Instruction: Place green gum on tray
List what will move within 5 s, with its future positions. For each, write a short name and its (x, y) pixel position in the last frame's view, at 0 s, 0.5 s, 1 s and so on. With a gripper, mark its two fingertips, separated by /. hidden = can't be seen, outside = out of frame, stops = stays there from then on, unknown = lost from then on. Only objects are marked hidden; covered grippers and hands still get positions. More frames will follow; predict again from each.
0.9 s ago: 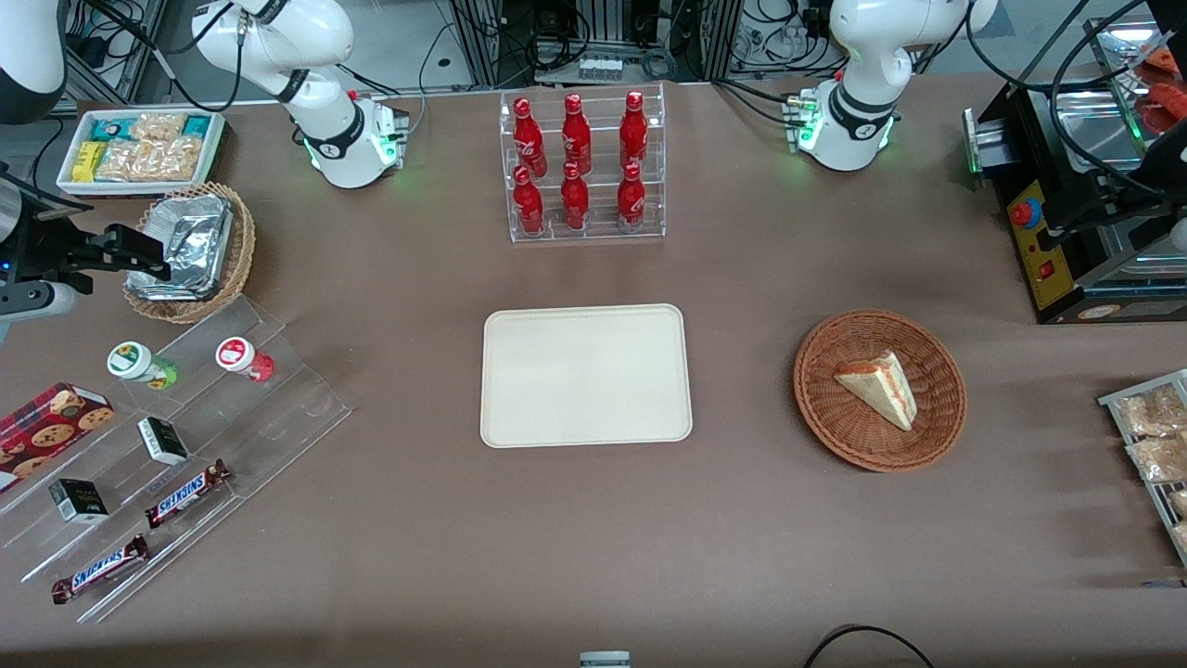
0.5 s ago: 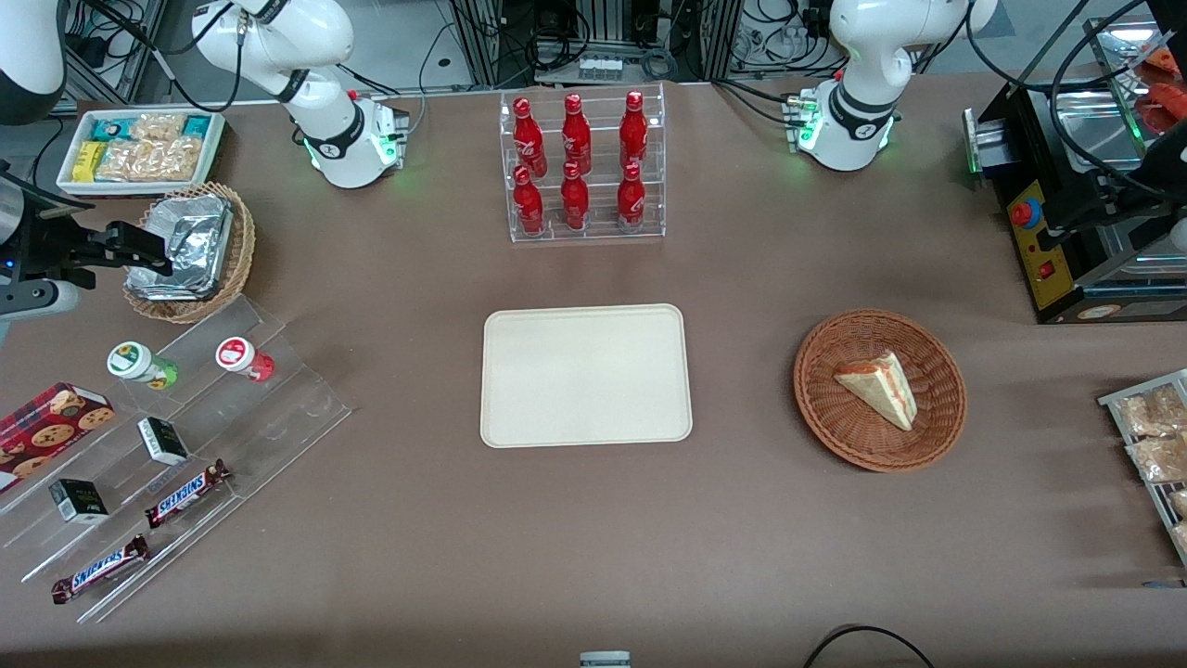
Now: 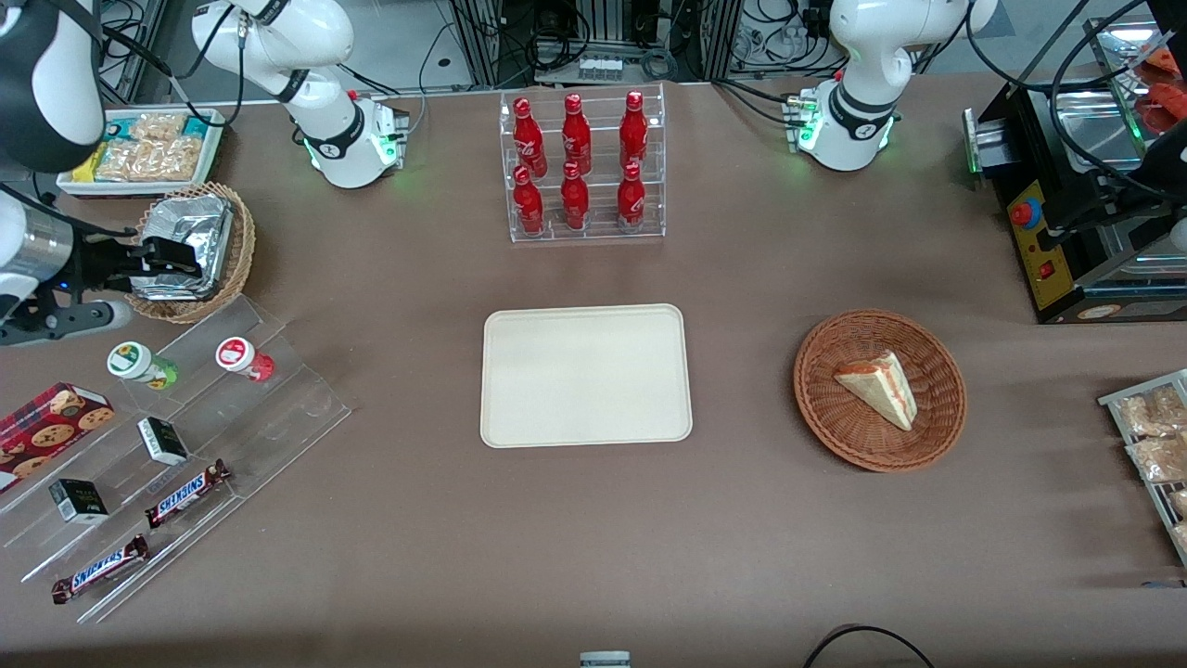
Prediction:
green gum bottle with white lid: (141, 366) (141, 366) (141, 366) (141, 366) (141, 366) (141, 366) (141, 366) (184, 354) (236, 345) hidden hidden
gripper: (131, 287)/(195, 273) (116, 333)/(172, 305) (89, 373)/(140, 332) (81, 381)/(131, 340) (99, 386)/(147, 347) (121, 384)/(158, 352) (127, 379)/(155, 355) (161, 365)/(191, 342) (253, 349)/(286, 331) (360, 339)/(395, 330) (459, 343)/(494, 342)

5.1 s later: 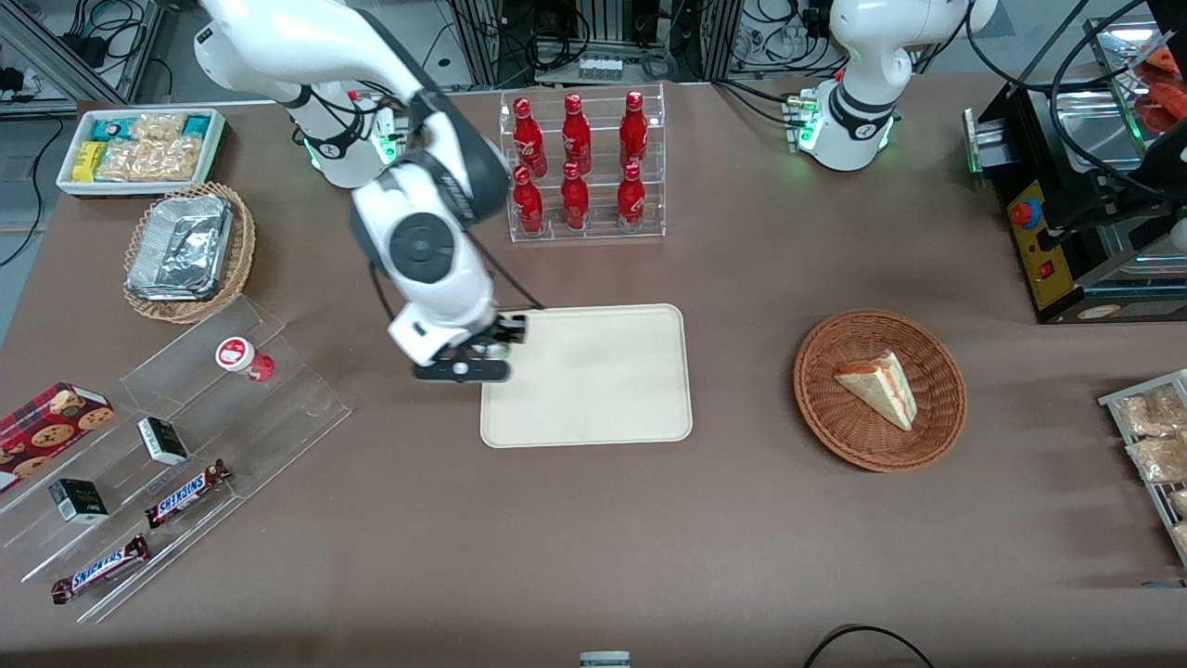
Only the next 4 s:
gripper: (476, 345)/(510, 345) (548, 352)/(579, 356) (562, 358)/(593, 363) (567, 364)/(597, 368) (564, 364)/(607, 369) (565, 363)/(613, 368) (539, 351)/(591, 352) (475, 348)/(532, 345) (357, 368)/(417, 360)

